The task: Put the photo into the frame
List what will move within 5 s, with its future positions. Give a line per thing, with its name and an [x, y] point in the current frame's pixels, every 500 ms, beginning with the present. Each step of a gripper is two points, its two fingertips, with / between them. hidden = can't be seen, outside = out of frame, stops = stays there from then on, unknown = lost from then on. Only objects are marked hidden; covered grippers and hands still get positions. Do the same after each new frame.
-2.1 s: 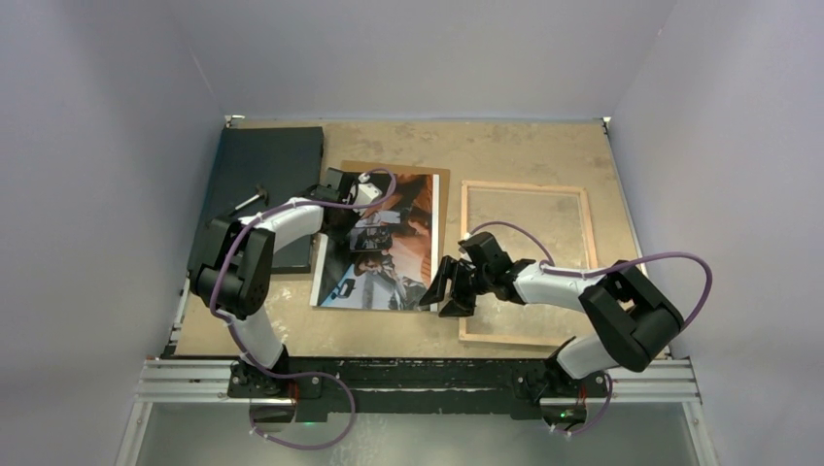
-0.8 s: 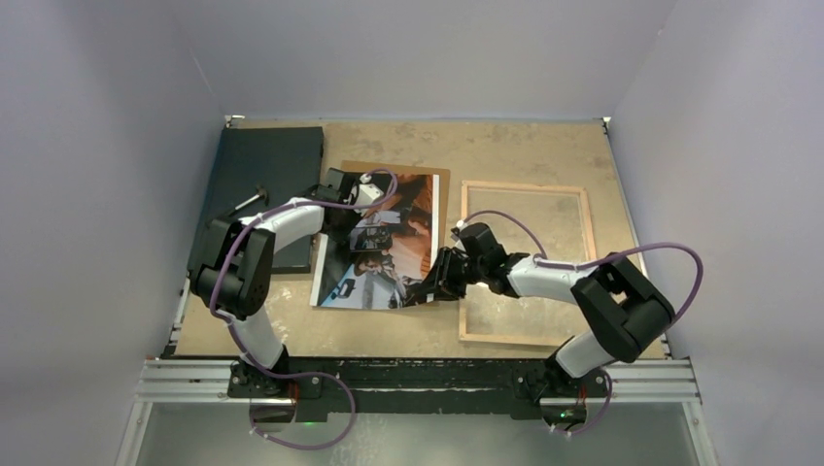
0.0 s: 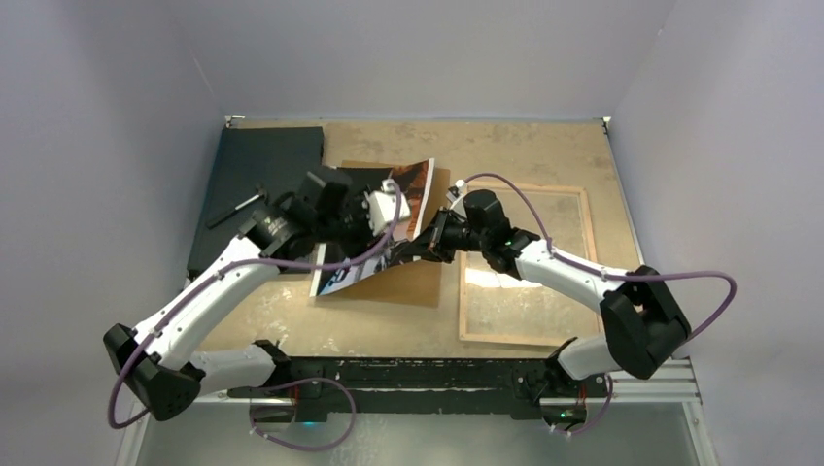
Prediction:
photo print with white back: [376, 229] [389, 216] [392, 215] [397, 219] [400, 222] [400, 223] [406, 221] [423, 231] [453, 254] [480, 267] [486, 267]
robot's left gripper: [373, 222]/[383, 249] [374, 241]/[380, 259] [374, 251]/[375, 253] [372, 247]/[373, 248] [370, 254]/[370, 256] [368, 254]/[368, 256] [361, 233]/[363, 239] [277, 118]/[330, 147] [325, 140]/[360, 173] [358, 174]/[383, 208] [381, 227]/[394, 257]
robot's right gripper: [403, 251]/[403, 251] [404, 230]/[404, 230] [403, 226]/[404, 229] [422, 212]/[442, 208] [440, 251]/[455, 220] [418, 257]/[425, 230] [412, 239]/[412, 239] [424, 158]/[424, 158] [497, 189]/[497, 189] [535, 210]/[535, 210] [540, 213]/[562, 205]

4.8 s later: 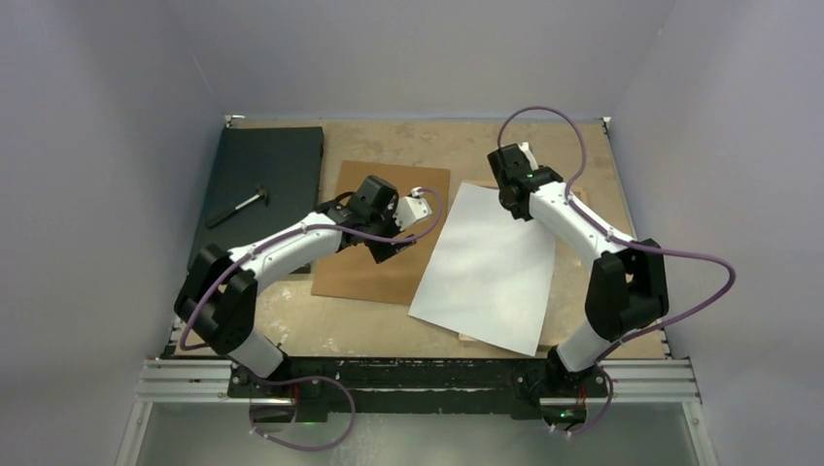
photo print with white back: [488, 268] [481, 267] [478, 266] [478, 266] [478, 266] [478, 266] [475, 266] [462, 261] stops
wooden picture frame: [529, 263] [529, 263] [529, 263] [529, 263] [529, 263] [529, 263] [527, 262] [512, 259] stops
robot's left gripper: [374, 219]/[390, 250] [392, 239]/[403, 266] [377, 233]/[390, 259] [371, 240]/[385, 265] [366, 238]/[381, 262] [368, 239]/[382, 263] [363, 241]/[378, 265] [365, 237]/[380, 260] [371, 237]/[385, 260] [374, 238]/[387, 261] [381, 242]/[393, 264]
robot's right gripper: [545, 211]/[556, 206] [548, 197]/[586, 202] [591, 216]/[616, 243] [583, 242]/[602, 272] [590, 240]/[608, 272] [601, 244]/[614, 277] [588, 240]/[599, 273] [570, 242]/[583, 274] [529, 247]/[553, 272] [514, 294]/[536, 316] [505, 310]/[521, 328]

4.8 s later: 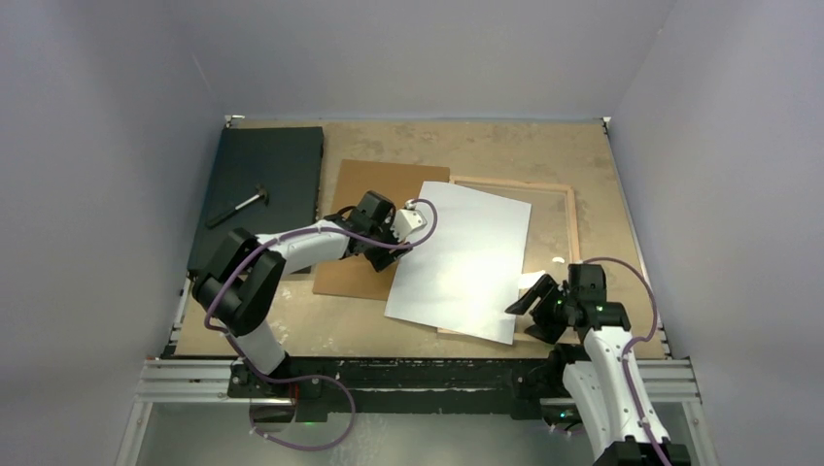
photo print with white back: [462, 261] [461, 260] [462, 257] [464, 254] [475, 246] [498, 237] [517, 229] [508, 244] [492, 247] [484, 250] [484, 251]
robot's left gripper: [377, 241]/[390, 263] [383, 242]/[395, 264] [391, 244]/[402, 264] [394, 245]/[404, 264] [392, 244]/[405, 268] [392, 239]/[406, 264] [408, 229]/[422, 251] [412, 230]/[425, 252] [422, 235]/[434, 258] [429, 244]/[440, 266] [403, 182]/[421, 205]
robot's right gripper: [507, 311]/[524, 329] [502, 310]/[514, 325] [496, 305]/[505, 318] [496, 296]/[505, 311] [521, 279]/[521, 279] [548, 276]/[548, 276] [562, 260]/[562, 260] [554, 267]/[554, 267] [547, 266]/[549, 266] [531, 263]/[569, 282] [519, 233]/[551, 255]

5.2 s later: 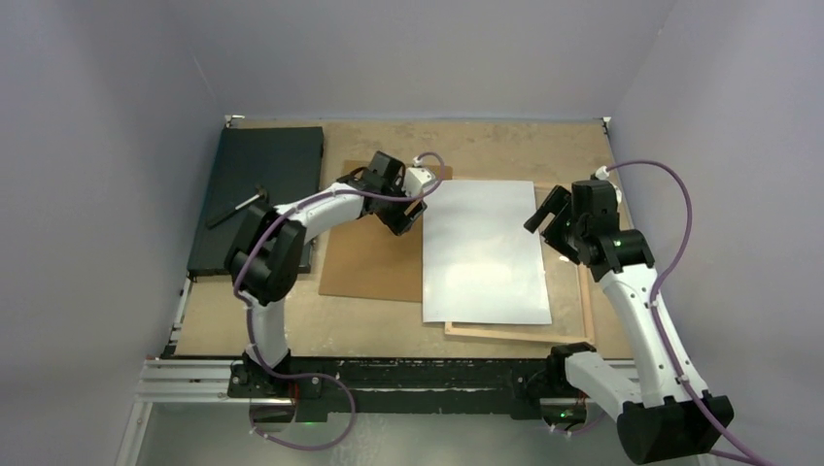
photo print with white back: [484, 251] [488, 252] [492, 252] [502, 254] [503, 254] [504, 254] [505, 255] [510, 257] stops
robot's left gripper: [392, 210]/[408, 229] [409, 218]/[423, 238] [417, 220]/[432, 240] [430, 218]/[444, 239] [420, 206]/[435, 227] [416, 202]/[431, 221] [424, 201]/[440, 219] [433, 206]/[449, 224] [440, 206]/[455, 226] [409, 193]/[426, 209] [381, 197]/[400, 211]
robot's right gripper: [528, 224]/[557, 244] [530, 216]/[559, 237] [529, 214]/[558, 235] [528, 215]/[558, 237] [525, 217]/[555, 238] [522, 217]/[551, 238] [521, 215]/[549, 236] [520, 215]/[549, 236] [520, 216]/[549, 237] [508, 225]/[512, 228] [444, 258]/[450, 259]

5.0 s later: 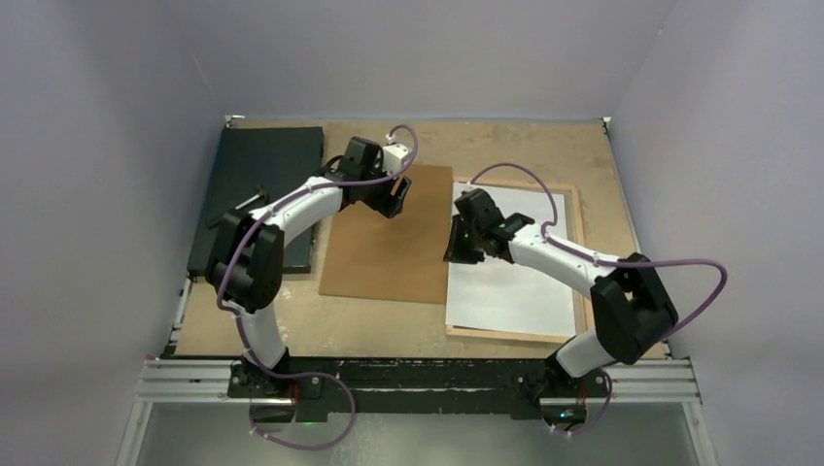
robot's left gripper: [381, 196]/[401, 210] [379, 202]/[398, 216] [378, 204]/[397, 218] [377, 204]/[396, 217] [377, 204]/[396, 217] [376, 204]/[396, 217] [376, 203]/[396, 216] [371, 200]/[391, 214] [371, 200]/[391, 213] [371, 199]/[391, 212] [352, 195]/[374, 209]
robot's right gripper: [445, 258]/[451, 259] [439, 265]/[444, 266] [442, 276]/[447, 277] [443, 274]/[448, 275] [445, 278]/[450, 279] [452, 278]/[458, 280] [450, 259]/[455, 260] [442, 250]/[446, 251] [448, 254]/[452, 255] [456, 258]/[461, 259] [429, 213]/[449, 217]

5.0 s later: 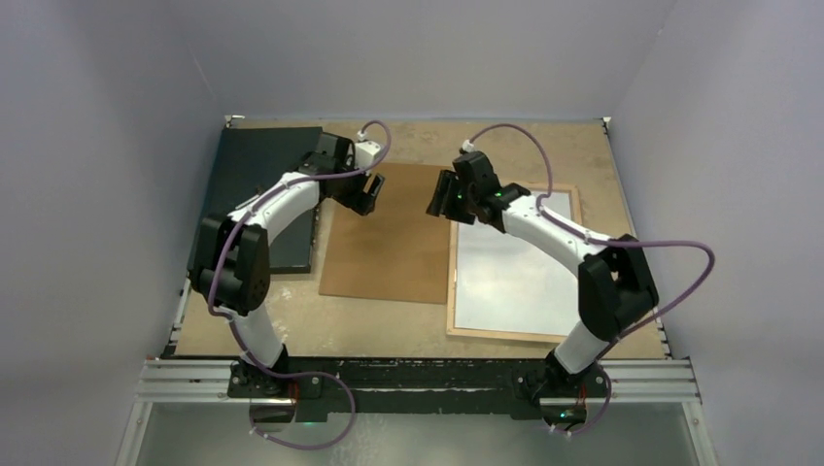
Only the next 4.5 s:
photo print with white back: [515, 260] [522, 261] [529, 261] [533, 261] [533, 261] [534, 261] [534, 261] [534, 261] [540, 261] [542, 261]
wooden picture frame: [519, 259] [525, 260] [532, 261] [536, 261] [536, 261] [537, 261] [537, 261] stops
robot's left gripper: [351, 195]/[373, 208] [317, 194]/[339, 208] [306, 199]/[326, 215] [309, 199]/[327, 214] [317, 195]/[335, 211] [347, 201]/[363, 216] [334, 191]/[349, 205] [323, 193]/[334, 208] [339, 199]/[349, 215] [339, 203]/[349, 217]
robot's right gripper: [428, 212]/[448, 217] [417, 237]/[439, 241] [437, 234]/[461, 242] [431, 229]/[456, 238] [428, 225]/[453, 236] [431, 229]/[456, 242] [432, 229]/[457, 243] [433, 232]/[459, 246] stops

